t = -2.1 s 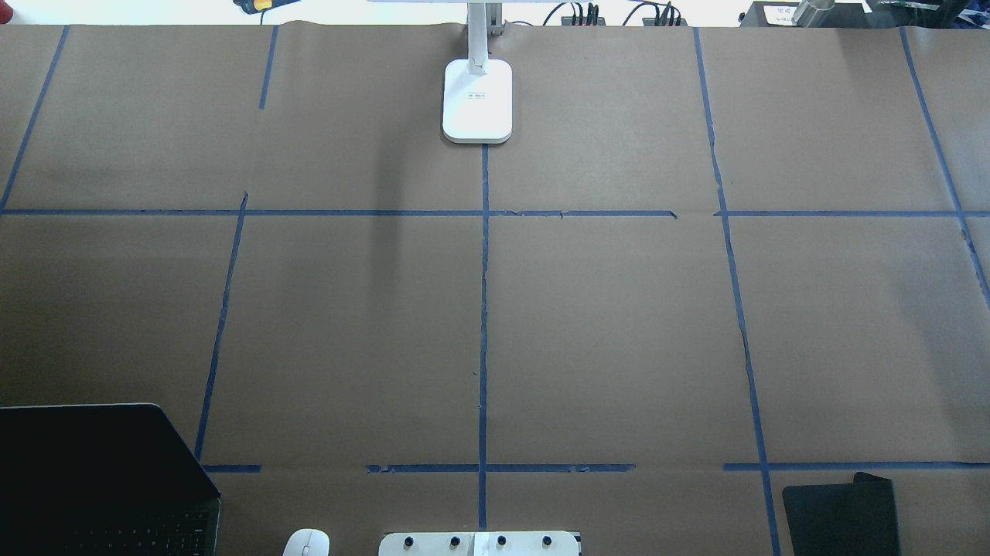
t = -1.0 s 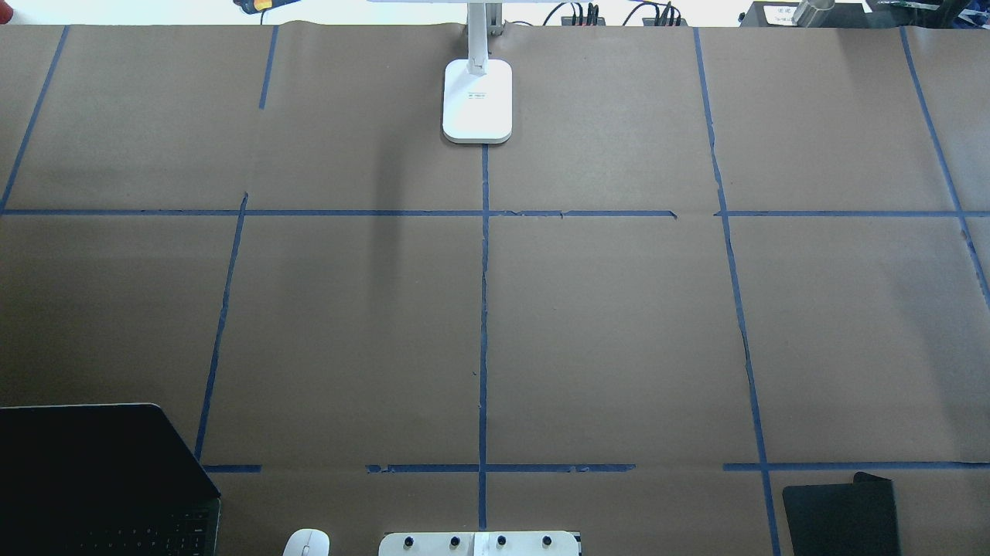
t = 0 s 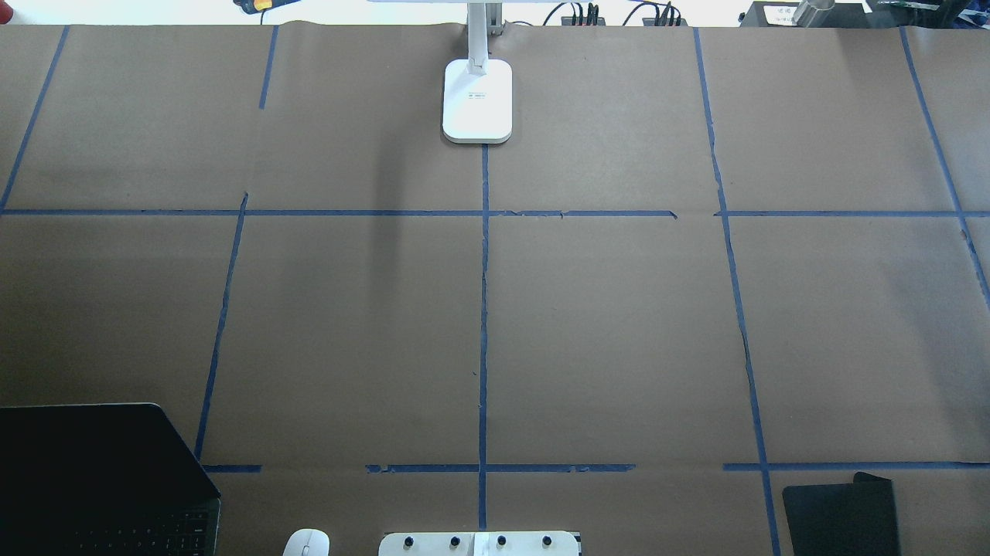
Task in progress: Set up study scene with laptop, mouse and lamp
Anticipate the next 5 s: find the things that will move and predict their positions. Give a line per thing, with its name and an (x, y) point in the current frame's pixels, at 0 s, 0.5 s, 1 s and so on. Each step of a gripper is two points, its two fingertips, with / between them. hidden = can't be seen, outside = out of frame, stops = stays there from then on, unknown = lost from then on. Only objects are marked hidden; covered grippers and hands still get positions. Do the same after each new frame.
open grey laptop: (87, 519) (87, 519) (87, 519) (87, 519) (87, 519) (97, 520) (132, 481) (174, 431) (234, 359) (306, 284) (368, 221)
white computer mouse: (305, 554) (305, 554) (305, 554) (305, 554) (305, 554) (305, 554) (327, 553) (353, 551) stops
robot's left gripper: outside outside/(14, 277) (39, 312)/(51, 365) (73, 378)/(74, 436) (82, 406)/(83, 445) (96, 428)/(95, 435) (118, 383)/(118, 389) (152, 327)/(151, 331) (225, 253)/(225, 256) (310, 180)/(310, 183) (388, 115)/(387, 118)

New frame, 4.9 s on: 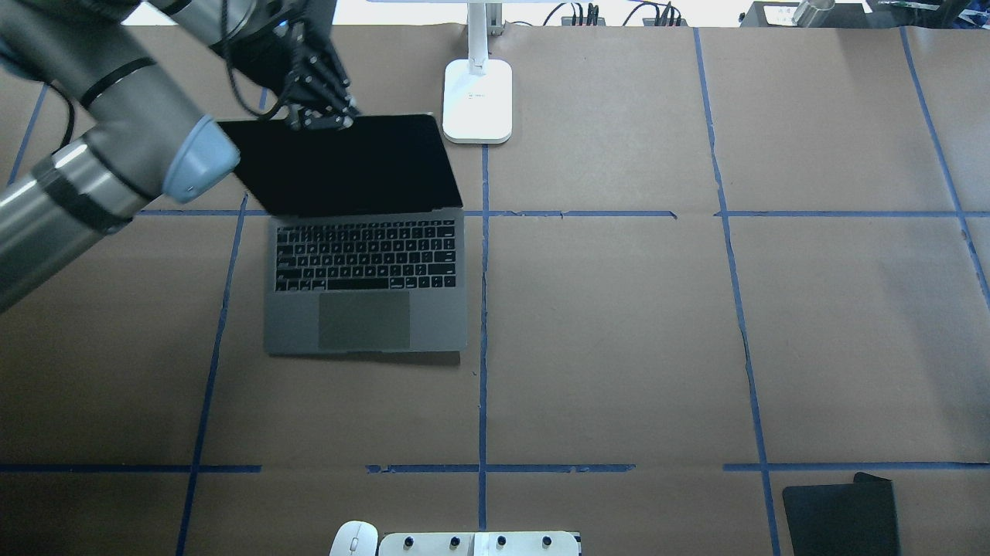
open grey laptop: (354, 230) (402, 199) (408, 198) stops
robot's left gripper: (366, 133)/(366, 136) (432, 99)/(431, 102) (435, 115)/(434, 124) (379, 120)/(374, 155) (266, 133)/(264, 175) (160, 139)/(168, 195) (51, 185)/(96, 218) outside/(10, 241) outside stops
robot's right gripper: outside outside outside outside outside outside outside (959, 284)/outside (903, 357)/(961, 364) (838, 413)/(896, 421) (859, 455)/(912, 461)

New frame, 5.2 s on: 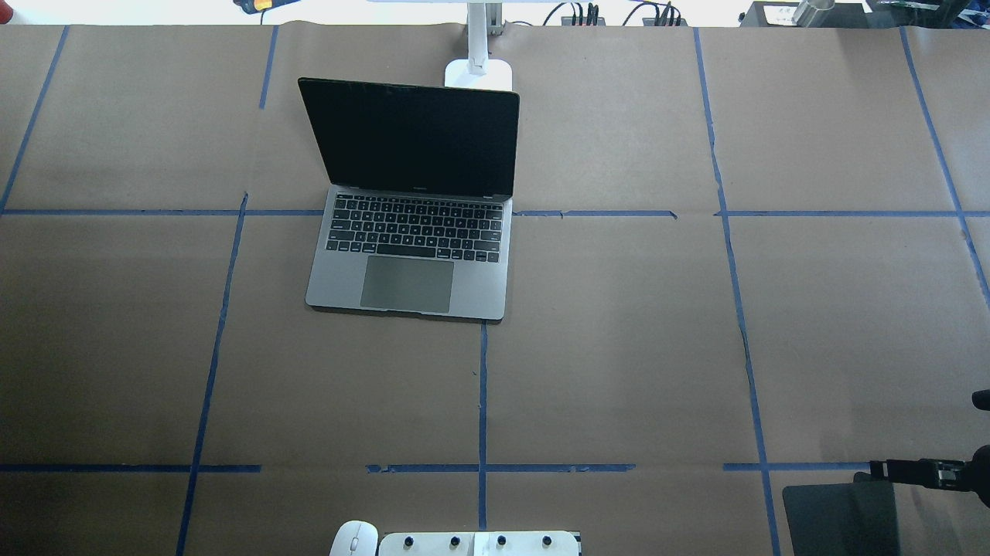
black mouse pad: (843, 530) (843, 530) (842, 531) (835, 529) (779, 480) (711, 409) (642, 336) (604, 280) (600, 245) (604, 238) (608, 239)
robot's right gripper: (871, 469)/(921, 472) (869, 497)/(911, 497) (868, 503)/(897, 502) (872, 495)/(873, 495) (819, 440)/(820, 440) (748, 376)/(748, 376) (675, 300)/(675, 300) (632, 237)/(633, 237) (632, 204)/(632, 204) (630, 195)/(631, 196) (624, 200)/(653, 210)

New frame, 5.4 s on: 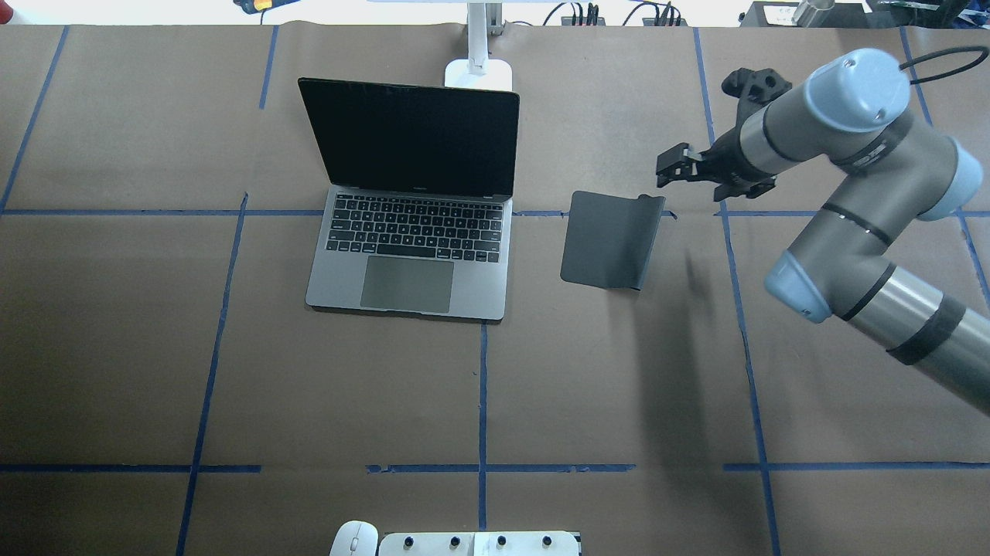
robot's left gripper: outside (19, 238)/(79, 259) (127, 297)/(192, 313) (217, 386)/(282, 400) (265, 492)/(330, 506) outside outside outside stops
robot's right gripper: (662, 184)/(714, 195) (770, 181)/(829, 171) (982, 209)/outside outside outside stops

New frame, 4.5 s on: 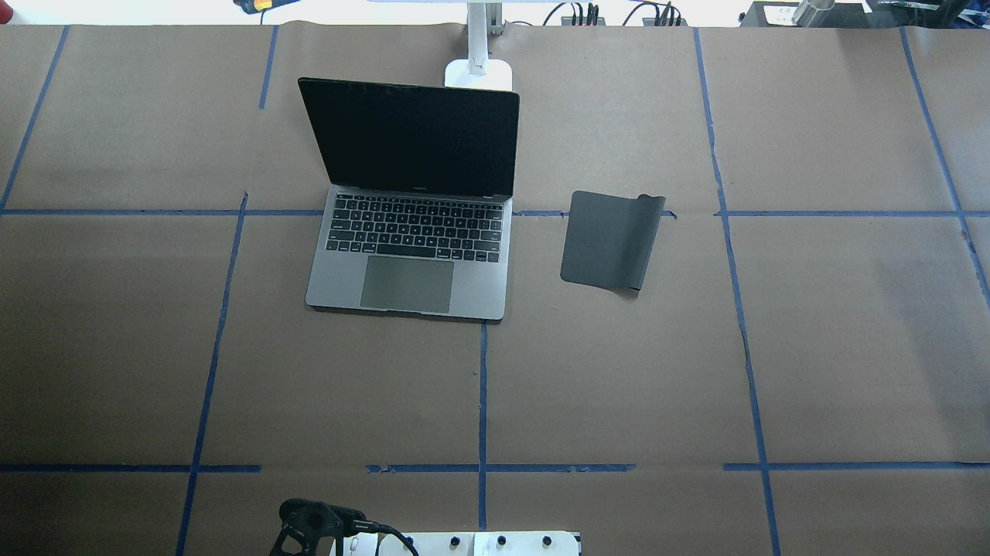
white computer mouse: (353, 551) (353, 551) (353, 551) (353, 551) (354, 551) (357, 526) (379, 468) (422, 401) (498, 329) (577, 277) (619, 259)
robot's left gripper: outside outside outside outside outside (331, 543)/(372, 550) (348, 471)/(390, 477) (395, 396)/(437, 402) (480, 330)/(521, 334) (560, 277)/(598, 280) (600, 258)/(637, 260)

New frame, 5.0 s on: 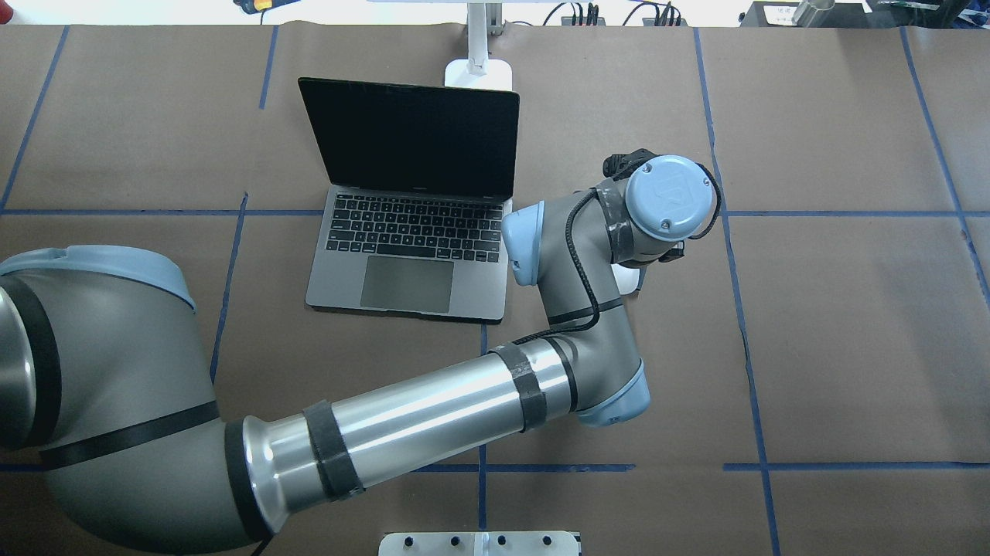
robot's left gripper: (601, 258)/(638, 260) (609, 257)/(646, 257) (601, 250)/(658, 249) (556, 244)/(613, 244) (434, 257)/(492, 267) (278, 249)/(336, 272) (66, 194)/(122, 222) outside outside outside outside

